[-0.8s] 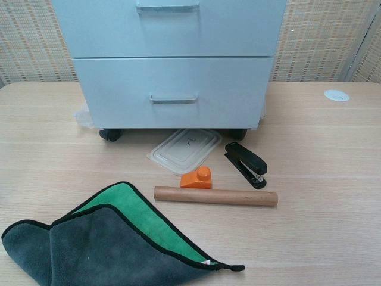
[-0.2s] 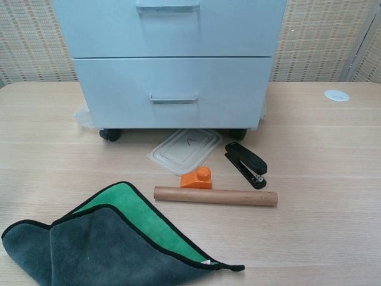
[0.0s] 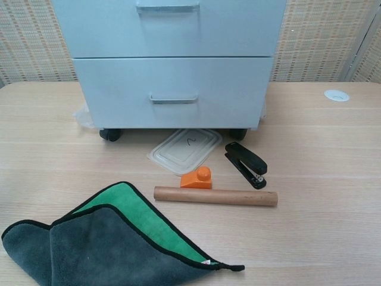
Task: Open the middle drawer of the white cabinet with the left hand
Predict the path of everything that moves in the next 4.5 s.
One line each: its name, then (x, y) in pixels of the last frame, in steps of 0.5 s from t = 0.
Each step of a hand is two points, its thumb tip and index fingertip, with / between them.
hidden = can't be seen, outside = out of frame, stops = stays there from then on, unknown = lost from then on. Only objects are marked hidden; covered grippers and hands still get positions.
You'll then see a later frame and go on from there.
white cabinet drawer with handle: (170, 26) (170, 26) (170, 26) (170, 26) (170, 27) (169, 31) (167, 36) (164, 44) stops
five-fingered robot hand: outside outside (96, 0)/(117, 0) (132, 3)/(154, 4) (134, 10)/(155, 10) (127, 12)/(150, 15) (118, 18)/(146, 24) (110, 27)/(142, 34) (82, 0)/(128, 0) outside

